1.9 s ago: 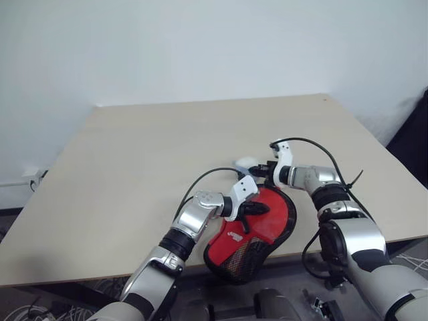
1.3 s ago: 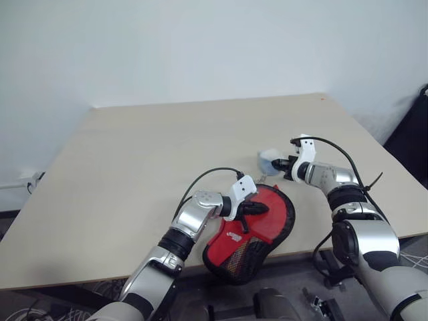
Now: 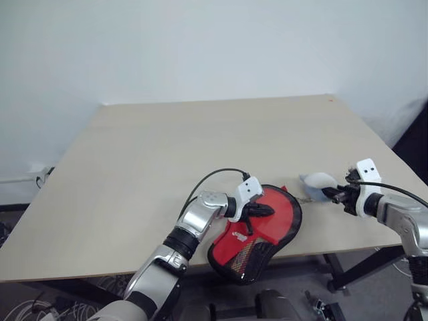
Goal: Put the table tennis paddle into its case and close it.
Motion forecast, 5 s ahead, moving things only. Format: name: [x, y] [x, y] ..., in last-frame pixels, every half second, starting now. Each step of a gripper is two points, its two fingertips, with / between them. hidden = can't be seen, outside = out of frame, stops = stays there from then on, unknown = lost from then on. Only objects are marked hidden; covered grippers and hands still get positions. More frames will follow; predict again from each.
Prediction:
red and black paddle case: [257, 233] [258, 233] [260, 234] [260, 234] [260, 234] [260, 235] [260, 237] stops
blue and white plush keychain: [319, 187] [323, 205] [326, 218] [311, 238] [298, 257] [286, 270] [287, 281] [283, 290] [280, 289] stops
right gripper: [322, 191]/[326, 191] [326, 210]/[331, 209] [329, 224]/[335, 220] [315, 245]/[322, 237] [303, 266]/[310, 255] [294, 280]/[300, 269] [295, 294]/[301, 281] [292, 305]/[298, 290] [292, 303]/[296, 282] [302, 275]/[307, 253] [302, 220]/[313, 211]

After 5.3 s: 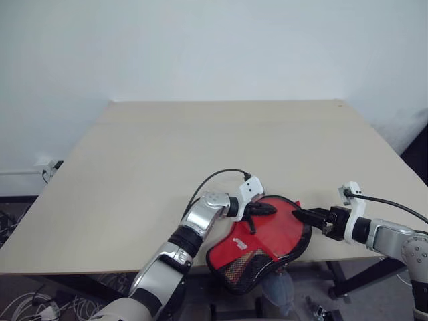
red and black paddle case: [262, 241] [263, 241] [263, 239] [263, 236] [277, 202] [284, 188] [284, 187] [280, 188] [277, 188] stops
blue and white plush keychain: [278, 290] [275, 288] [278, 285] [281, 282] [301, 243] [308, 228] [306, 230] [303, 228] [300, 227] stops
left gripper: [277, 210]/[273, 212] [272, 189]/[267, 195] [272, 189]/[267, 195] [271, 188]/[267, 194] [273, 189]/[269, 194] [274, 190]/[270, 195] [275, 190]/[270, 195] [276, 190]/[271, 195] [277, 189]/[271, 193] [278, 192]/[272, 194] [284, 203]/[281, 200]
right gripper: [292, 212]/[303, 211] [295, 220]/[305, 223] [298, 215]/[305, 218] [300, 210]/[306, 213] [312, 181]/[316, 184] [317, 172]/[321, 175] [318, 172]/[322, 174] [316, 167]/[322, 169] [307, 170]/[316, 171] [296, 179]/[305, 181] [292, 182]/[301, 187]

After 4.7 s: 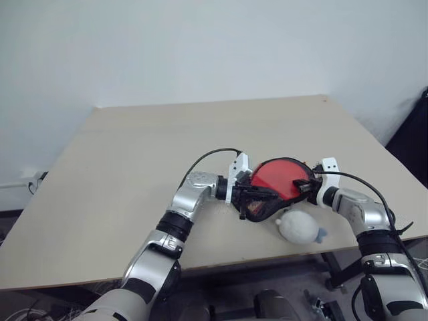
blue and white plush keychain: [300, 227] [300, 227] [300, 227] [300, 227] [300, 226] [301, 226] [297, 227] [275, 233] [254, 239] [241, 227] [236, 221]
left gripper: [279, 195]/[272, 197] [288, 209]/[288, 203] [287, 224]/[289, 206] [287, 239]/[292, 212] [289, 233]/[292, 213] [292, 227]/[292, 215] [288, 224]/[288, 217] [266, 230]/[267, 223] [244, 236]/[246, 230] [230, 224]/[233, 219] [226, 218]/[228, 212]

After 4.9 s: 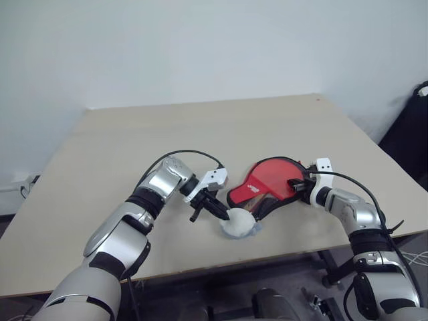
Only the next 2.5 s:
red and black paddle case: [270, 187] [268, 187] [262, 183] [264, 183] stops
blue and white plush keychain: [239, 223] [223, 210] [209, 192] [220, 189] [209, 209] [206, 218]
left gripper: [229, 220]/[231, 214] [214, 209]/[218, 204] [203, 190]/[207, 185] [217, 180]/[216, 170] [232, 152]/[226, 144] [225, 140]/[216, 135]

